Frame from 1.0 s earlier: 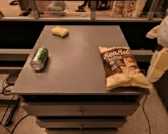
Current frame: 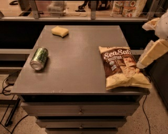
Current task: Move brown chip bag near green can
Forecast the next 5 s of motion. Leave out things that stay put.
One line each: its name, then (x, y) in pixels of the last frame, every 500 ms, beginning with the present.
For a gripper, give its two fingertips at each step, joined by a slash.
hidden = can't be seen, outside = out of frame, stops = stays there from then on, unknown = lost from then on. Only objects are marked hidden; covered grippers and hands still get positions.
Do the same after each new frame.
brown chip bag: (122, 68) (122, 68) (122, 68) (122, 68) (123, 69) (121, 64) (120, 60) (118, 55) (113, 49) (97, 48) (83, 50)
robot gripper: (140, 66)/(143, 27) (135, 70)/(139, 33) (130, 74)/(136, 39) (126, 80)/(132, 49) (124, 85)/(128, 58) (123, 76)/(126, 56) (122, 67)/(123, 54) (120, 59)/(120, 51) (117, 53)/(117, 46) (102, 53)/(102, 45) (87, 55)/(87, 47)

